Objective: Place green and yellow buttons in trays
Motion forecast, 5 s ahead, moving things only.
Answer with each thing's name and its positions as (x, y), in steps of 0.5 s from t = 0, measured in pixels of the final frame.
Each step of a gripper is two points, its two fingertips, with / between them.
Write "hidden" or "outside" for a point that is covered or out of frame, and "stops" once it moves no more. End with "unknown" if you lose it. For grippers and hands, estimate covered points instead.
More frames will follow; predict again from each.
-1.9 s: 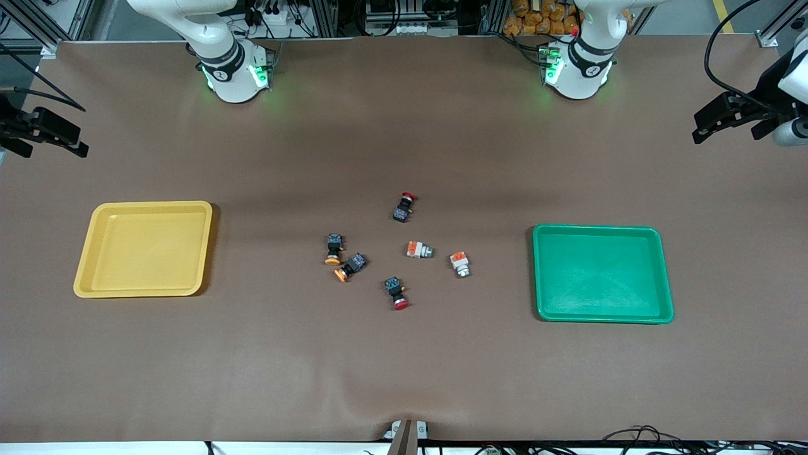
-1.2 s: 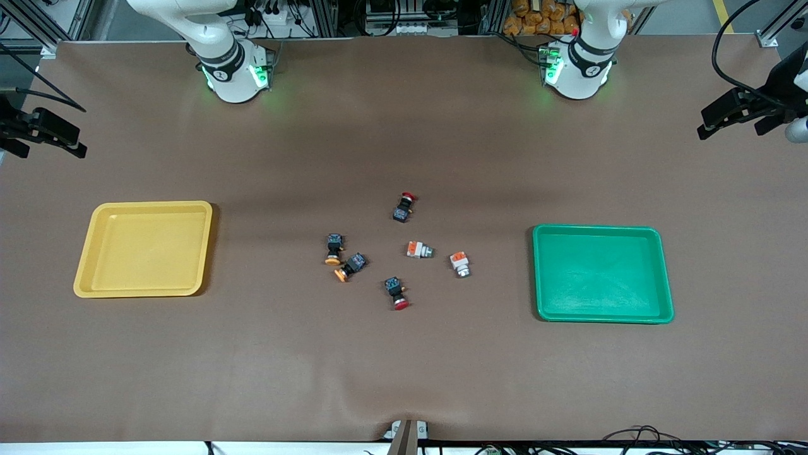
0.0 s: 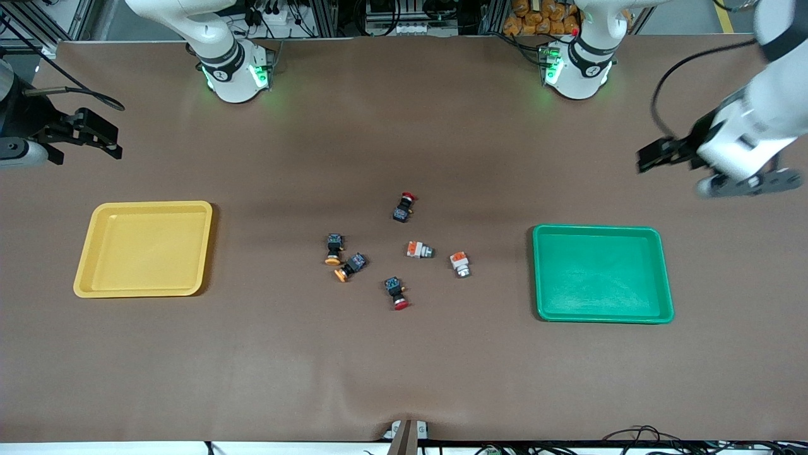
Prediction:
black button with yellow cap: (333, 249) (333, 249) (333, 249) (333, 249) (333, 249) (333, 249) (333, 249) hidden hidden hidden (268, 261)
white and orange button: (460, 264) (460, 264) (460, 264) (460, 264) (460, 264) (460, 264) (460, 264) (460, 264) (460, 264) (480, 265) (499, 265)
robot's left gripper: (642, 169)/(690, 165) (574, 212)/(616, 203) (534, 234)/(572, 224) (501, 246)/(536, 235) (468, 256)/(500, 243) (453, 265)/(481, 250) (451, 269)/(476, 254) (450, 266)/(472, 253) (455, 264)/(467, 257) (468, 270)/(479, 262) (501, 270)/(513, 261)
robot's right gripper: (64, 159)/(118, 154) (57, 166)/(111, 162) (60, 189)/(113, 186) (94, 197)/(145, 191) (205, 214)/(248, 200) (291, 225)/(327, 209) (291, 240)/(326, 230) (318, 247)/(351, 241) (321, 251)/(351, 246) (324, 245)/(338, 242) (258, 252)/(274, 249)

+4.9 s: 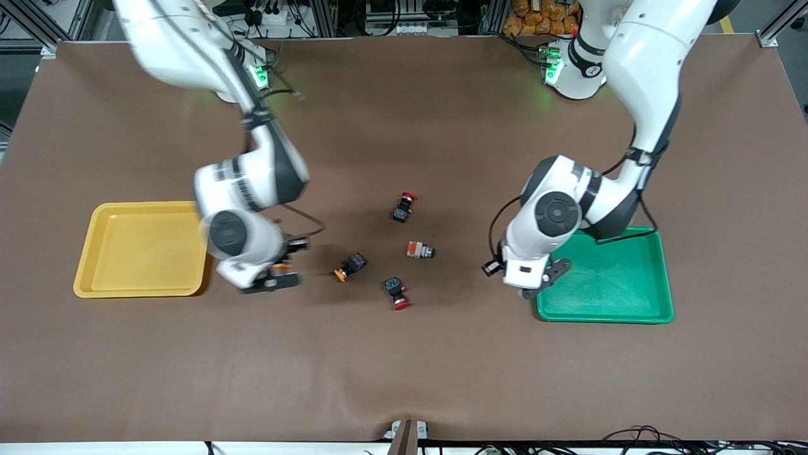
black button with yellow cap: (280, 260) (226, 262) (171, 263) hidden (169, 265) stops
black button with yellow cap: (350, 267) (350, 267) (350, 267) (350, 267) (350, 267) (348, 266) (345, 266) (343, 266) (269, 264) (174, 263) (157, 264)
white and orange button: (499, 265) hidden hidden hidden hidden hidden hidden hidden hidden (593, 268) (593, 268)
robot's left gripper: (492, 269)/(504, 260) (529, 270)/(541, 259) (555, 268)/(566, 257) (570, 267)/(582, 258) (581, 269)/(593, 261) (591, 267)/(604, 260) (584, 271)/(612, 255) (555, 269)/(582, 250) (523, 264)/(548, 243) (485, 262)/(508, 237) (452, 264)/(471, 238)
robot's right gripper: (282, 250)/(298, 247) (175, 258)/(191, 254) (141, 260)/(169, 250) (207, 268)/(242, 257) (292, 260)/(327, 261) (324, 256)/(354, 270) (339, 257)/(365, 271) (340, 264)/(354, 269) (268, 261)/(284, 263) (165, 260)/(180, 258) (104, 253)/(119, 249)

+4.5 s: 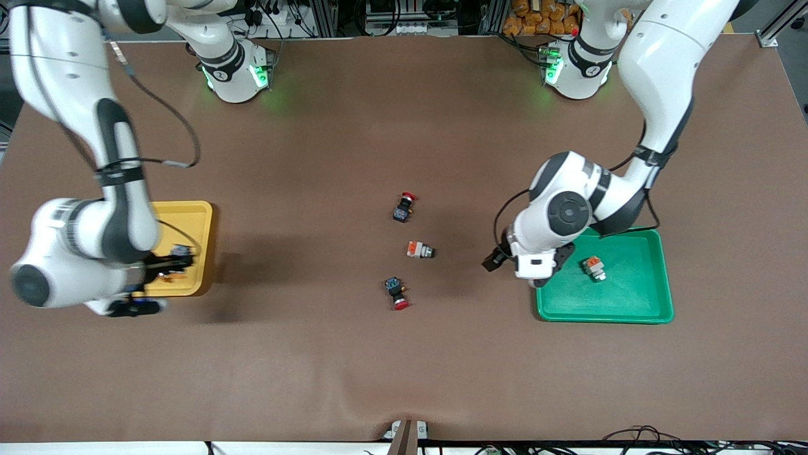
black button with yellow cap: (175, 263) (159, 264) (142, 265) (125, 267) stops
white and orange button: (420, 250) (420, 250) (420, 250) (420, 250) (420, 250) (420, 250) (425, 254) (450, 262) (508, 260) (574, 258) (573, 265)
robot's left gripper: (489, 262)/(512, 237) (455, 264)/(475, 237) (439, 267)/(456, 240) (427, 267)/(439, 238) (417, 267)/(428, 238) (412, 265)/(424, 238) (412, 260)/(417, 247) (445, 277)/(451, 264) (502, 265)/(510, 252) (567, 265)/(577, 254) (565, 273)/(575, 263)
robot's right gripper: (172, 260)/(188, 258) (108, 253)/(124, 249) (71, 271)/(107, 259) (73, 274)/(118, 258) (84, 229)/(130, 219) (78, 184)/(125, 180) (55, 152)/(104, 151) (42, 150)/(94, 150) stops

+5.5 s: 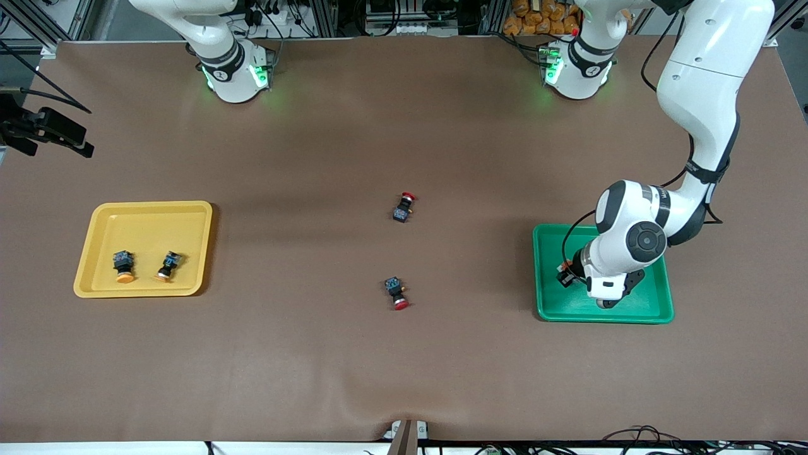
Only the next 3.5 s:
robot's left gripper: (563, 277)/(574, 267) (560, 285)/(583, 263) (567, 265)/(596, 241) (574, 238)/(611, 216) (612, 213)/(654, 191) (681, 195)/(734, 185) (700, 163)/(753, 157) (682, 138)/(735, 133)

